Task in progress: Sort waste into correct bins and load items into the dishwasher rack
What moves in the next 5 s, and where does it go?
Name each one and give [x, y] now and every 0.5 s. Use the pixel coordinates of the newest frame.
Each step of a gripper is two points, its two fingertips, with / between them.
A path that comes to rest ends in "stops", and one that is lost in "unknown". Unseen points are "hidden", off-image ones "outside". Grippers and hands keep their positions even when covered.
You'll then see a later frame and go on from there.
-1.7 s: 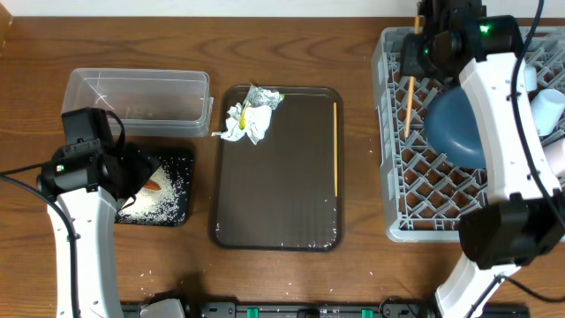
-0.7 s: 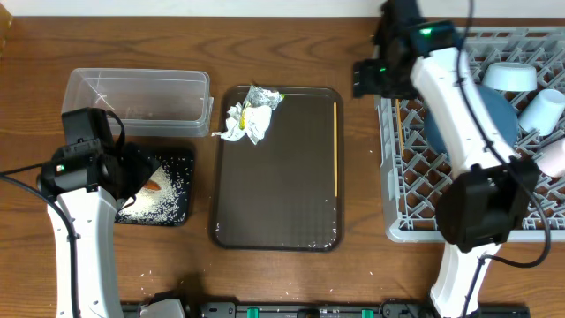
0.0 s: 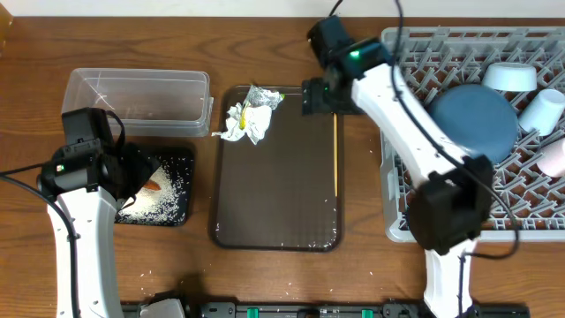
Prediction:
wooden chopstick: [335, 149] [333, 149] [331, 149] [320, 150] [346, 94] [395, 90] [398, 100] [397, 105] hidden [397, 105] [397, 105]
robot's right gripper: [309, 108]/[346, 109] [302, 136]/[335, 136] [303, 141]/[336, 140] [317, 141]/[317, 141] [347, 82]/[347, 82] [398, 77]/[398, 77] [401, 84]/[404, 84] [387, 88]/[418, 88] [320, 84]/[358, 83] [282, 111]/[323, 103] [349, 86]/[388, 94]

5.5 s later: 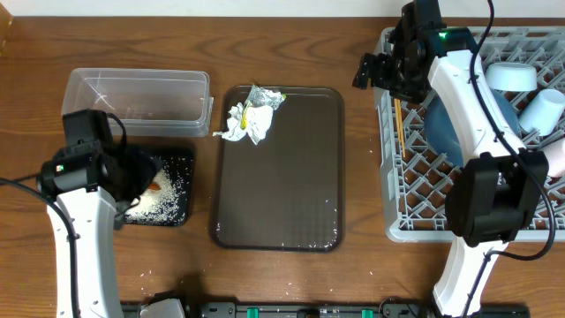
twisted white napkin: [232, 125] [232, 125] [232, 125] [232, 125] [232, 125] [232, 125] [231, 123] [228, 117] hidden [188, 115] [188, 115]
robot's left gripper: [125, 207]/[154, 168] [215, 181]/[253, 165] [217, 118]/[261, 118] [229, 119]/[261, 121] [217, 117]/[244, 115] [221, 123]/[246, 121] [228, 125]/[241, 124] [233, 119]/[233, 119] [206, 85]/[207, 84] [151, 105]/[185, 88] [234, 113]/[268, 113]

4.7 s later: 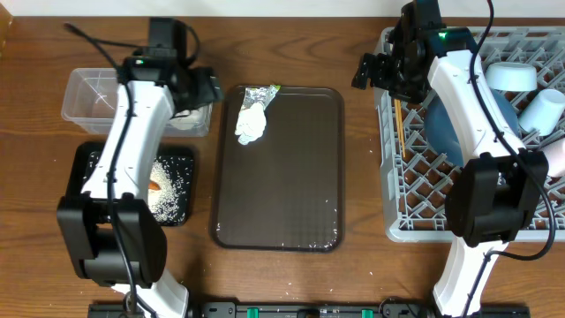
robot's left gripper: [192, 103]/[226, 92] [242, 124]/[273, 126] [248, 139]/[261, 140] [252, 140]/[255, 141] [243, 146]/[267, 143] [248, 146]/[271, 139] [250, 147]/[271, 139] [253, 144]/[270, 137] [257, 141]/[263, 139] [257, 136]/[258, 136] [250, 110]/[251, 109]

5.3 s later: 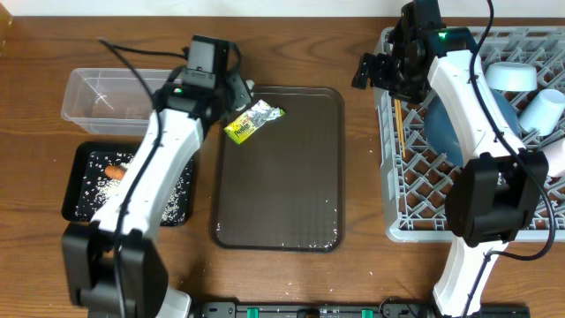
crumpled white napkin: [239, 94] [198, 105] [157, 117] hidden [154, 117] stops
robot's left gripper: [234, 89]/[235, 89] [171, 54]/[172, 53] [116, 91]/[145, 65] [207, 86]/[240, 73] [259, 120]/[296, 110] [266, 129]/[291, 100] [267, 125]/[284, 97] [268, 125]/[283, 98] [272, 120]/[278, 108] [277, 119]/[278, 119] [272, 120]/[288, 93]

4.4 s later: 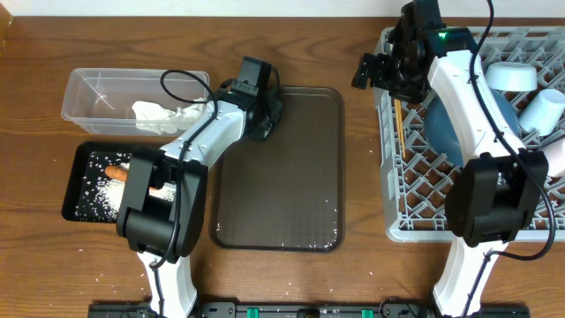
yellow and silver foil wrapper: hidden hidden [255, 112] [260, 108] [269, 100] [271, 68] [213, 74] [168, 110] stops
robot's left gripper: [276, 119]/[277, 118] [272, 119]/[289, 94] [271, 119]/[281, 87] [262, 108]/[264, 97] [279, 103]/[279, 102] [296, 82]/[296, 81] [200, 70]/[201, 69] [139, 92]/[140, 83] [145, 98]/[147, 80] [154, 85]/[154, 84] [154, 114]/[155, 114]

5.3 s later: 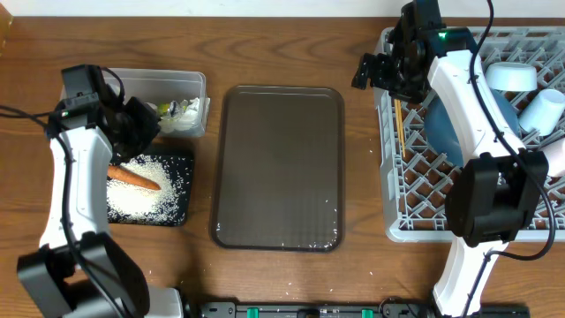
robot's left gripper: [158, 126]/[159, 125] [156, 113]/[157, 112] [156, 111]/[158, 108] [164, 104]/[166, 101] [163, 149]/[171, 140] [160, 205]/[187, 180] [152, 209]/[185, 180] [162, 203]/[201, 186] [204, 186]/[243, 199] [194, 181]/[236, 199] [174, 176]/[220, 188]

